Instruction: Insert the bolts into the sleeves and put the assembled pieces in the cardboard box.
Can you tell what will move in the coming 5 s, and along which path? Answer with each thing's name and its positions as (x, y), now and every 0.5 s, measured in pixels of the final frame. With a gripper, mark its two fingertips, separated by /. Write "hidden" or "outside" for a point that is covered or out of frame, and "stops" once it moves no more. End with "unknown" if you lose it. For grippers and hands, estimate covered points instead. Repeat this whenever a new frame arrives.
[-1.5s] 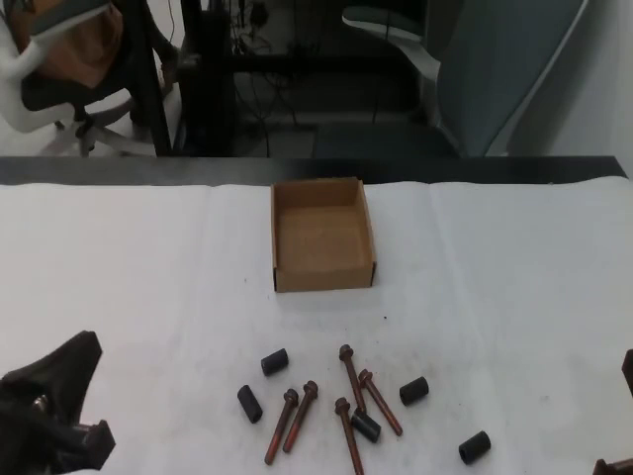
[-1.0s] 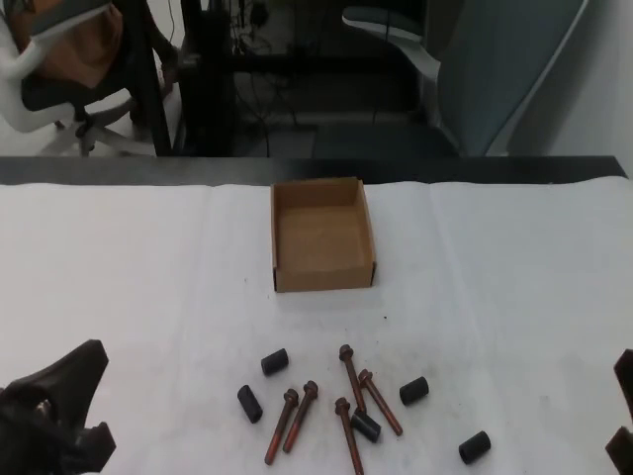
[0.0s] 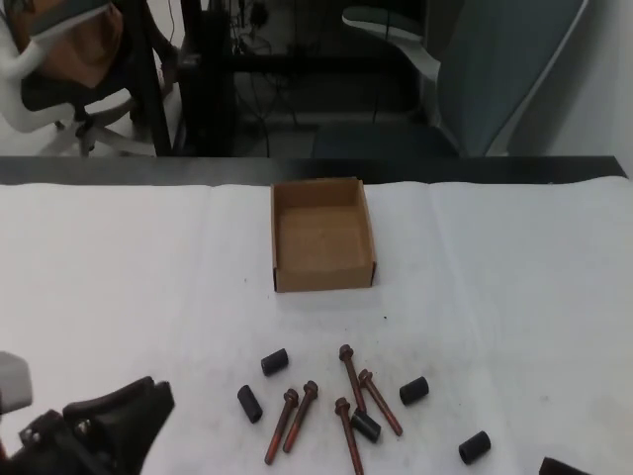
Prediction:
black sleeve: (475, 447) (475, 447) (475, 447) (477, 444) (481, 444) (475, 452) (472, 451) (447, 408) (446, 399) (444, 391) (443, 382)
rusty bolt: (282, 426) (282, 426) (282, 426) (282, 426) (282, 426) (282, 426) (276, 423) (271, 417) (281, 409) (290, 401) (300, 394)
rusty bolt: (301, 416) (301, 416) (301, 416) (301, 416) (301, 416) (301, 416) (301, 416) (301, 416) (305, 419) (309, 422) (314, 426)
left gripper: (147, 382)/(166, 391) (196, 370)/(213, 379) (245, 359)/(259, 367) (268, 355)/(276, 375) (276, 362)/(285, 383) (264, 427)/(287, 435) (267, 420)/(288, 427) (264, 409)/(282, 422) (274, 401)/(292, 413) (283, 393)/(302, 404) (293, 385)/(313, 395)
right gripper: outside outside (458, 395)/(497, 450) (463, 406)/(489, 452) (476, 431)/(481, 463) (465, 440)/(473, 464) (462, 439)/(469, 462) (440, 398)/(446, 419) (439, 389)/(445, 410) (439, 380)/(444, 401) (438, 371)/(443, 393)

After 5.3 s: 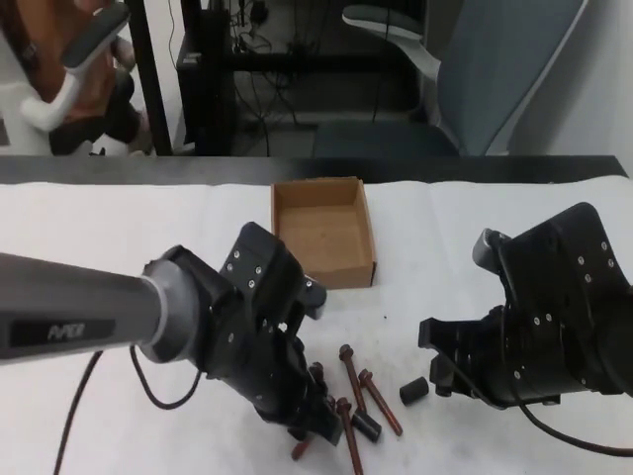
black sleeve: (442, 379) (442, 379) (442, 379) (439, 375) (430, 362) (401, 301) (327, 271) (314, 256) (316, 244) (318, 234) (317, 234)
rusty bolt: (306, 399) (322, 399) (324, 399) (321, 397) (318, 385) (314, 163) (288, 128) (290, 129) (299, 140) (305, 146) (309, 152)
rusty bolt: (315, 427) (321, 431) (321, 431) (317, 437) stops
left gripper: (298, 387)/(320, 397) (316, 384)/(336, 394) (321, 376)/(339, 384) (318, 375)/(336, 382) (315, 362)/(333, 369) (305, 136)/(324, 148) (277, 79)/(297, 93) (278, 73)/(300, 88) (287, 80)/(310, 96) (294, 83)/(318, 100) (299, 89)/(323, 107)
right gripper: (437, 368)/(442, 390) (437, 368)/(442, 390) (437, 368)/(442, 390) (434, 365)/(439, 387) (427, 352)/(432, 376) (408, 294)/(393, 313) (337, 260)/(317, 286) (324, 243)/(303, 270) (327, 230)/(305, 257) (329, 220)/(307, 247) (328, 222)/(305, 249)

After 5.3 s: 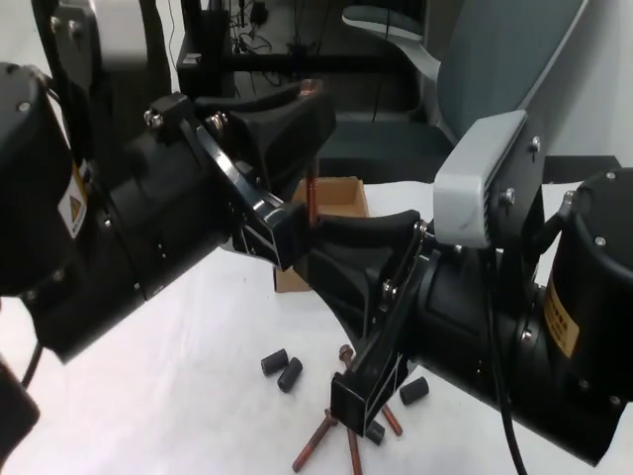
black sleeve: (315, 236) (325, 237) (335, 235) (386, 202) (335, 196) (334, 174) (326, 189) (321, 220) (315, 251) stops
black sleeve: (275, 362) (275, 362) (275, 362) (275, 362) hidden hidden hidden hidden hidden (250, 203) (226, 200)
black sleeve: (290, 375) (290, 375) (290, 375) (290, 375) (290, 375) (290, 375) (299, 367) (306, 369) (313, 371) stops
rusty bolt: (312, 156) (321, 179) (333, 236) (385, 218) (336, 209) (335, 188) (327, 203) (321, 226) (315, 248) stops
left gripper: (302, 94)/(326, 112) (307, 115)/(330, 133) (312, 171)/(352, 198) (252, 199)/(294, 221) (273, 358)/(297, 377) (264, 354)/(289, 370) (264, 358)/(287, 366) (267, 340)/(288, 349) (269, 322)/(289, 332) (239, 206)/(253, 220) (213, 205)/(228, 221)
right gripper: (326, 224)/(304, 251) (335, 226)/(314, 249) (344, 222)/(326, 245) (395, 193)/(374, 209) (341, 187)/(325, 203) (338, 166)/(327, 183) (330, 180)/(319, 196) (349, 231)/(352, 256) (367, 282)/(384, 317) (354, 347)/(378, 364) (342, 381)/(370, 390)

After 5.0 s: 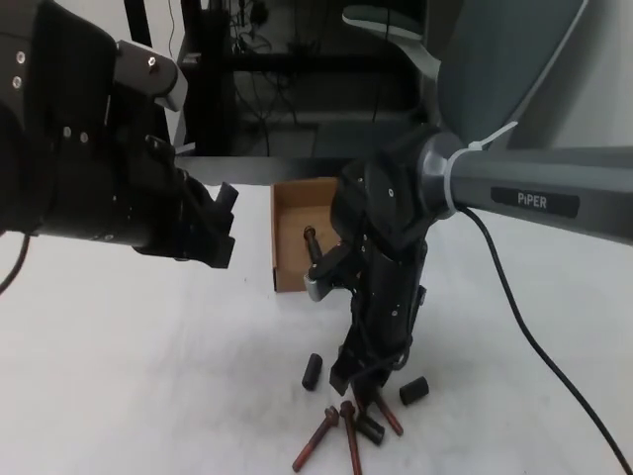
black sleeve: (226, 200) (234, 200) (272, 216) (337, 258) (318, 218) (320, 218) (320, 220) (324, 220) (325, 210) (298, 203) (312, 197)
rusty bolt: (353, 379) (355, 362) (355, 253) (350, 122) (315, 148) (331, 151) (335, 161) (333, 183) (326, 213) (297, 218) (312, 205)
rusty bolt: (381, 402) (370, 396) (345, 367) stops
left gripper: (213, 205)/(228, 221) (221, 206)/(237, 222) (261, 222)/(275, 239) (324, 265)/(341, 284) (310, 226)/(325, 242) (310, 225)/(326, 242) (310, 226)/(326, 244) (314, 223)/(331, 241) (316, 208)/(336, 224) (290, 205)/(306, 218) (305, 179)/(319, 195)
right gripper: (342, 381)/(370, 390) (347, 358)/(363, 360) (346, 234)/(364, 236) (345, 91)/(361, 99) (307, 111)/(324, 121) (325, 112)/(344, 124) (330, 121)/(350, 134) (323, 142)/(344, 154) (320, 161)/(360, 185) (400, 276)/(427, 299) (423, 357)/(433, 385)

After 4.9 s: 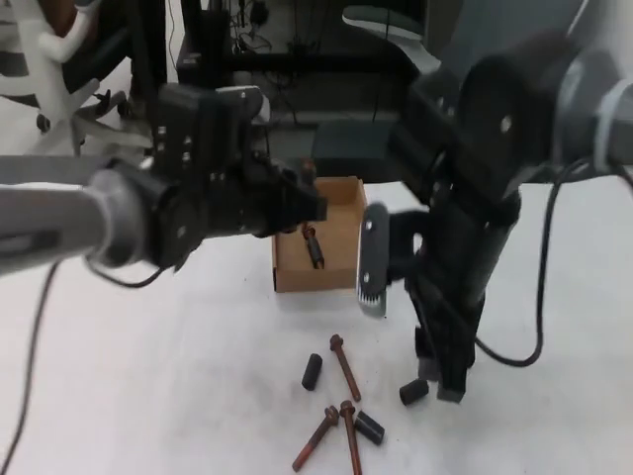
black sleeve: (308, 188) (328, 234) (331, 245) (331, 245) hidden hidden hidden hidden hidden (331, 245) hidden
rusty bolt: (308, 198) (328, 233) (331, 243) (331, 243) hidden hidden hidden hidden hidden (331, 243) hidden
rusty bolt: (345, 367) (345, 367) (345, 367) (345, 367) (345, 367) (345, 367) (345, 372) (349, 343) (338, 202) (316, 83) (330, 131)
left gripper: (300, 184)/(314, 198) (326, 158)/(339, 183) (309, 111)/(324, 134) (297, 150)/(322, 174) (301, 234)/(341, 252) (309, 330)/(366, 339) (325, 350)/(357, 352) (340, 330)/(358, 329) (328, 181)/(348, 186) (303, 49)/(327, 62) (317, 97)/(341, 112)
right gripper: (425, 351)/(435, 375) (414, 381)/(422, 426) (405, 386)/(409, 421) (419, 374)/(424, 399) (461, 310)/(458, 331) (511, 232)/(497, 250) (514, 219)/(497, 241) (511, 213)/(494, 237) (482, 240)/(465, 267) (434, 278)/(417, 304) (399, 272)/(380, 298)

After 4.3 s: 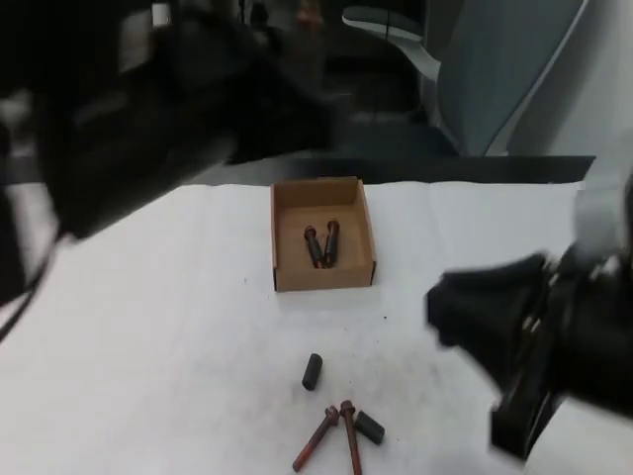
black sleeve: hidden hidden hidden (339, 278) (339, 278) (346, 263) (362, 246) (410, 228) (433, 169) (381, 157) (349, 191)
rusty bolt: (311, 64) (325, 112) (339, 160) (349, 202) (344, 222) (348, 242) (363, 259) (412, 243) (434, 184) (382, 169) (351, 202)
left gripper: (298, 30)/(321, 43) (312, 78)/(335, 92) (326, 127)/(349, 142) (337, 169)/(359, 186) (334, 191)/(356, 207) (332, 202)/(366, 224) (321, 235)/(367, 264) (283, 333)/(326, 365) (304, 320)/(325, 341) (300, 349)/(326, 355) (296, 366)/(320, 370)
right gripper: (448, 280)/(431, 307) (413, 274)/(395, 300) (378, 268)/(358, 294) (350, 263)/(328, 289) (351, 262)/(328, 290) (359, 246)/(336, 275) (377, 229)/(353, 257) (424, 211)/(399, 229) (443, 160)/(422, 175) (388, 148)/(371, 166) (355, 181)/(340, 197)

